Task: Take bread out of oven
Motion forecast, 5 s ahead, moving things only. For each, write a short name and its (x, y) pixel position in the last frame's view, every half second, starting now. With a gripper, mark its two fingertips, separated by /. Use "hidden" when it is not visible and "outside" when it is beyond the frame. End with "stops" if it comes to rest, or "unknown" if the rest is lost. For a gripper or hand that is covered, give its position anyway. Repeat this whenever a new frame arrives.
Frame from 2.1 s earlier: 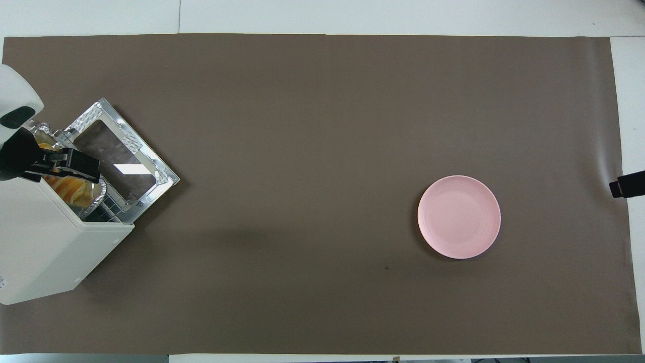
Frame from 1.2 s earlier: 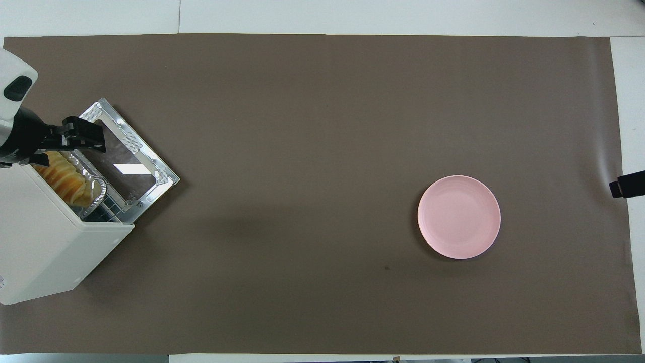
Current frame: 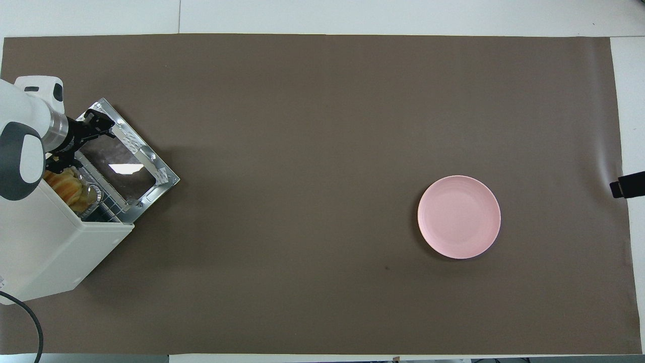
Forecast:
foil tray: (59, 179) (59, 179) (60, 181) (69, 182) (75, 180) (229, 157) (297, 178) (308, 184) stops
golden ridged bread: (61, 184) (61, 184) (62, 185) (72, 184) (77, 179) (230, 151) (297, 172) (308, 178) stops
robot's left gripper: (108, 133)/(78, 161) (98, 126)/(65, 153) (102, 136)/(69, 162) (104, 153)/(90, 164) (120, 148)/(119, 149) (258, 157)/(257, 157) (326, 188)/(326, 188) (341, 186)/(324, 187) (254, 148)/(210, 159) (138, 186)/(83, 194) (120, 197)/(66, 201)
robot's right gripper: outside/(621, 191) outside/(621, 191) outside/(621, 191) outside/(621, 191) outside/(621, 191) outside/(621, 191) outside/(621, 191) outside/(621, 191) outside/(621, 191) outside/(626, 193) (616, 180)/(553, 191)

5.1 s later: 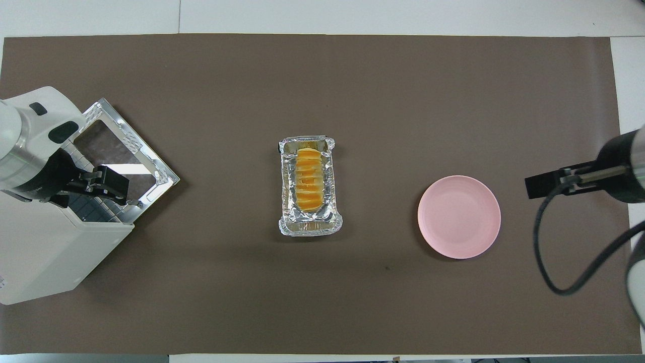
foil tray: (309, 186) (309, 186) (309, 186) (309, 186) (309, 186) (310, 186) (313, 180) (333, 154) (397, 123) (443, 113) (455, 112)
golden ridged bread: (309, 179) (309, 179) (309, 179) (309, 179) (309, 179) (310, 179) (315, 173) (337, 148) (397, 118) (440, 108) (450, 107)
robot's left gripper: (120, 198)/(65, 201) (120, 197)/(65, 201) (103, 197)/(49, 199) (97, 197)/(41, 199) stops
robot's right gripper: (594, 178)/(532, 189) (449, 165)/(401, 170) (371, 171)/(330, 171) (359, 165)/(323, 164) (359, 163)/(324, 162) (349, 166)/(333, 166) (337, 165)/(337, 165) (368, 129)/(367, 129) (441, 95)/(440, 95) (473, 93)/(472, 93) (474, 90)/(472, 91)

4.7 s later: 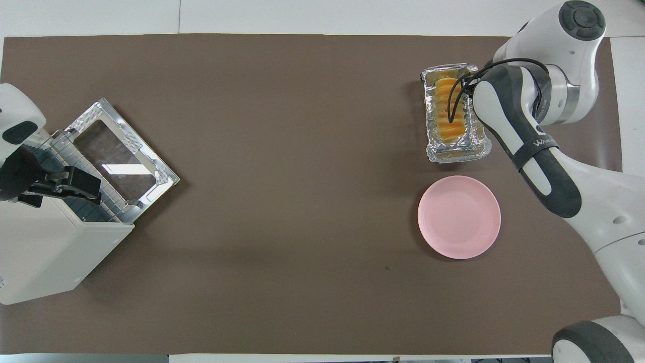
golden ridged bread: (450, 108) (450, 107) (450, 107) (450, 107) (450, 107) (456, 112) (467, 119) (477, 145) (478, 190) (471, 216) (463, 218)
robot's right gripper: (474, 90)/(473, 90) (481, 92)/(467, 94) (485, 87)/(452, 96) (471, 91)/(441, 100) (462, 95)/(442, 100) (456, 100)/(452, 101) (473, 106)/(469, 107) (482, 145)/(478, 146) (480, 201)/(476, 202) (468, 208)/(465, 209) (469, 208)/(458, 211)

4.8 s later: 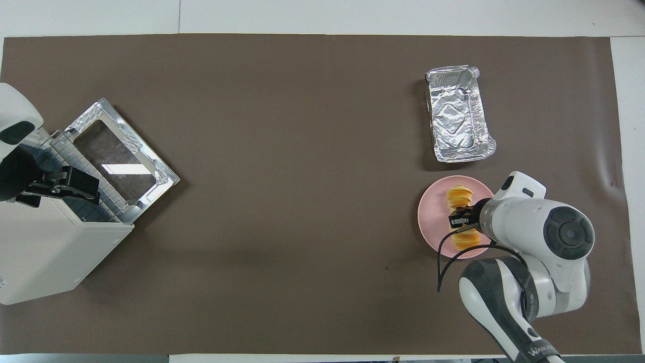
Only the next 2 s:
robot's right gripper: (465, 209)/(462, 210) (481, 207)/(451, 215) (512, 189)/(470, 201) (581, 172)/(530, 186) (636, 173)/(579, 187)

